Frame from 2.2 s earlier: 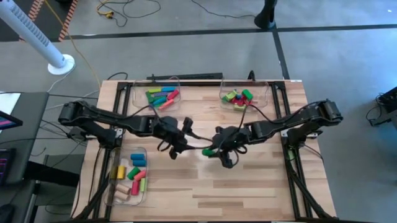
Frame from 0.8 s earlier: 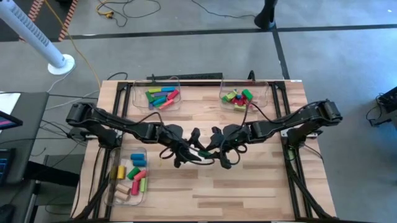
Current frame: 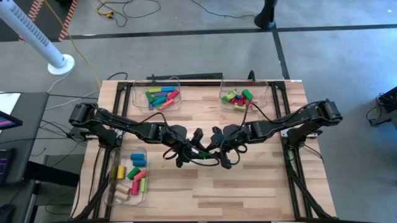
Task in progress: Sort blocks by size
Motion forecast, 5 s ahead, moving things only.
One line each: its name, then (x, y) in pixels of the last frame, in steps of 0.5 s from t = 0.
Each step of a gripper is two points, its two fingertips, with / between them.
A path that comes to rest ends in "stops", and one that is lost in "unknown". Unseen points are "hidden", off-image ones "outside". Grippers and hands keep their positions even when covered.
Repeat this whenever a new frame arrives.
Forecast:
green cylinder block: (205, 154) (204, 154) (188, 151) (168, 149) (136, 160) (132, 165) (131, 167) stops
green cylinder block: (133, 173) (133, 173) (133, 173) (133, 173) (133, 173) (133, 173) (133, 173) (132, 175) (130, 179) stops
robot's left gripper: (208, 154)/(204, 159) (207, 155)/(204, 159) (198, 152)/(194, 157) (173, 148)/(170, 153) (142, 154)/(140, 159) (133, 156)/(132, 161) (133, 156)/(132, 164) (137, 157)/(135, 166) (141, 151)/(139, 160) (143, 136)/(141, 146) (138, 128)/(136, 138)
robot's right gripper: (206, 158)/(204, 151) (206, 158)/(204, 151) (207, 159)/(205, 149) (210, 161)/(208, 150) (211, 164)/(209, 153) (211, 164)/(209, 153) (211, 164)/(209, 153) (211, 164)/(209, 153) (213, 158)/(210, 146) (224, 148)/(221, 136) (237, 139)/(235, 127)

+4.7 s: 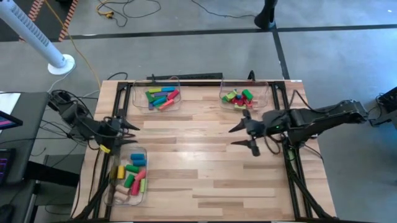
robot's left gripper: (141, 131)/(139, 142) (138, 128)/(136, 139) (137, 121)/(136, 131) (142, 123)/(143, 134) (147, 123)/(148, 133) (151, 127)/(153, 136) stops
robot's right gripper: (230, 144)/(228, 132) (239, 135)/(238, 124) (242, 131)/(242, 120) (246, 131)/(246, 121) stops

